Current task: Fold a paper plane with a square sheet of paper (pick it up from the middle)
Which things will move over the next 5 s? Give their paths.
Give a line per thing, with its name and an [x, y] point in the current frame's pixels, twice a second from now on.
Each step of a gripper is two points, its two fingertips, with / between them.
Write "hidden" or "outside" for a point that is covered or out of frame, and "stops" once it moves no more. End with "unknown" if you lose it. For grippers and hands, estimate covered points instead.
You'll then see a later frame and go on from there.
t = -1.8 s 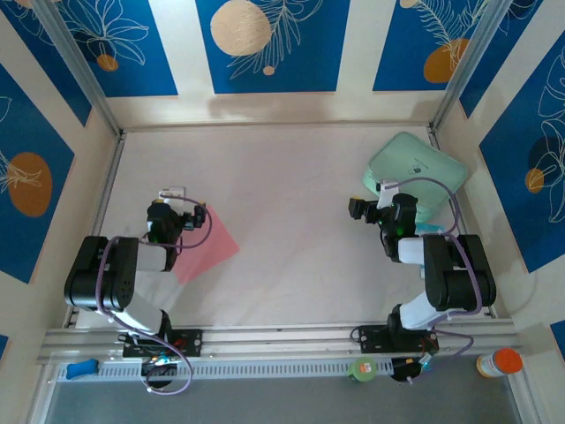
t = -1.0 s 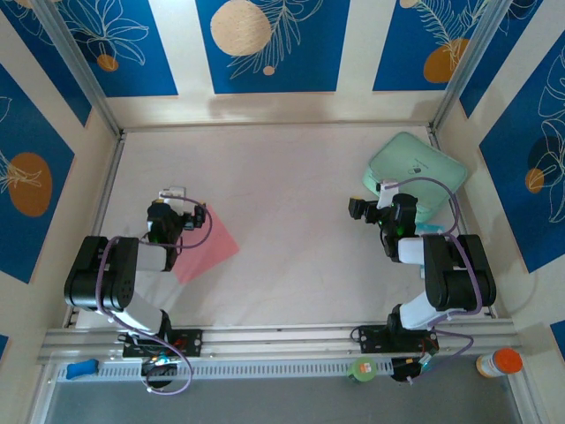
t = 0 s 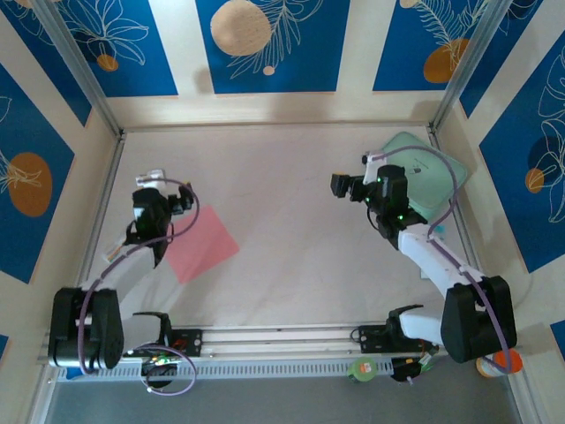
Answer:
pink square paper sheet: [196, 245] [196, 245] [196, 245] [212, 239] [260, 238] [272, 245] [272, 245] [272, 245] [272, 245] [270, 245] [284, 231]
robot's left gripper: [151, 189]/[183, 185] [166, 210]/[192, 194] [189, 241]/[212, 223] [202, 244]/[226, 229] [254, 242]/[280, 234] [257, 238]/[287, 236] [260, 237]/[290, 238] [259, 243]/[288, 244] [261, 245]/[288, 244] [263, 245]/[284, 244] [280, 237]/[286, 236]
robot's right gripper: [338, 175]/[368, 173] [334, 173]/[359, 182] [321, 184]/[345, 194] [319, 184]/[344, 194] [325, 181]/[350, 193] [334, 184]/[358, 197] [335, 189]/[359, 202] [336, 188]/[359, 202] [337, 188]/[360, 202] [337, 188]/[360, 202] [335, 192]/[356, 206]

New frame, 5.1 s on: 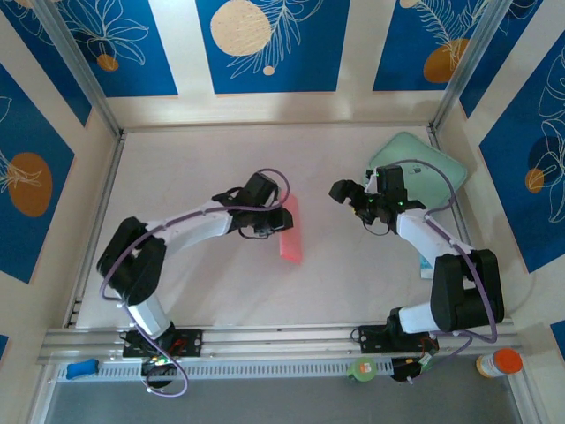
pink square paper sheet: [288, 228] [283, 234] [280, 238] stops
robot's left gripper: [284, 227]/[290, 226] [276, 229]/[281, 227] [270, 239]/[275, 237] [269, 239]/[276, 236] [259, 241]/[271, 237] [258, 243]/[271, 240] [258, 244]/[273, 241] stops
robot's right gripper: [333, 194]/[353, 208] [305, 211]/[317, 218] [288, 225]/[291, 226] [289, 235]/[290, 235] [289, 234]/[291, 235] [292, 217]/[298, 220] [300, 223]/[306, 225] [299, 225]/[304, 228] [293, 230]/[296, 231] stops

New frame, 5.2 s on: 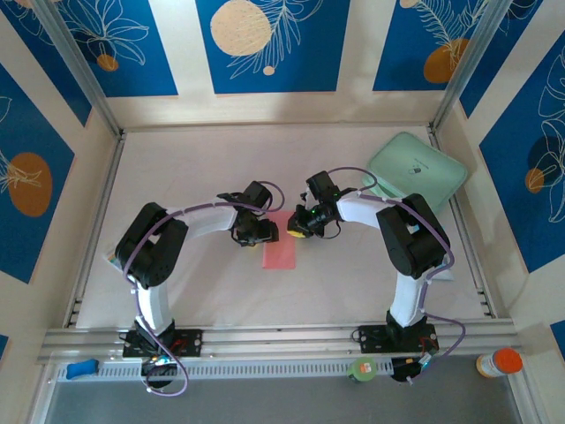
robot's left gripper: [257, 247]/[273, 245] [256, 247]/[273, 245] [258, 243]/[275, 241] [271, 232]/[280, 229] [277, 235]/[280, 233] [269, 239]/[272, 237] [255, 237]/[259, 235] [267, 235]/[271, 234] [248, 225]/[251, 223] [265, 224]/[268, 222] [253, 217]/[256, 215]

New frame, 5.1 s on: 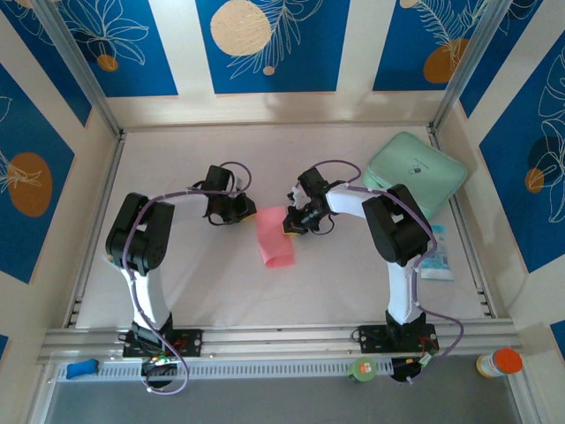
robot's left gripper: [253, 215]/[256, 213] [262, 215]/[265, 214] [244, 204]/[247, 202] [271, 232]/[273, 231] [267, 243]/[270, 242] [261, 246]/[263, 245] [273, 249]/[275, 248] [259, 265]/[262, 264] [272, 258]/[274, 257] [257, 275]/[259, 275] [260, 241]/[262, 240]

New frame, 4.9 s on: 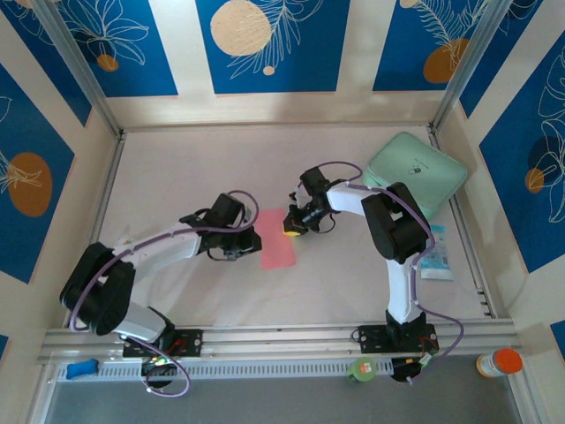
robot's left gripper: [257, 249]/[260, 248] [264, 226]/[267, 224] [269, 227]/[273, 224] [269, 229]/[273, 226] [269, 229]/[273, 225] [269, 229]/[273, 225] [270, 228]/[274, 225] [265, 218]/[269, 216] [264, 223]/[267, 222] stops
robot's right gripper: [288, 236]/[288, 236] [287, 229]/[290, 229] [300, 227]/[311, 232] [296, 244]/[307, 250] [295, 249]/[303, 253] [296, 251]/[299, 253] [298, 251]/[298, 251] [298, 248]/[298, 248] [283, 237]/[283, 237] [270, 236]/[270, 236] [272, 235]/[272, 235]

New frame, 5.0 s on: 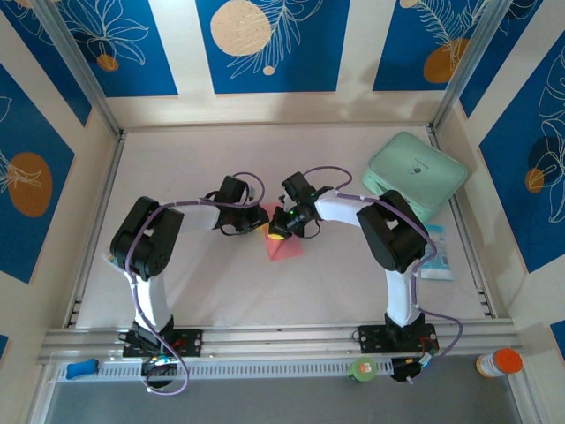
robot's left gripper: [265, 223]/[268, 221] [265, 223]/[267, 222] [265, 223]/[267, 222] [265, 223]/[267, 222] [265, 223]/[267, 222] [261, 221]/[266, 218] [241, 208]/[247, 203] [251, 229]/[254, 226] [268, 236]/[268, 235] stops

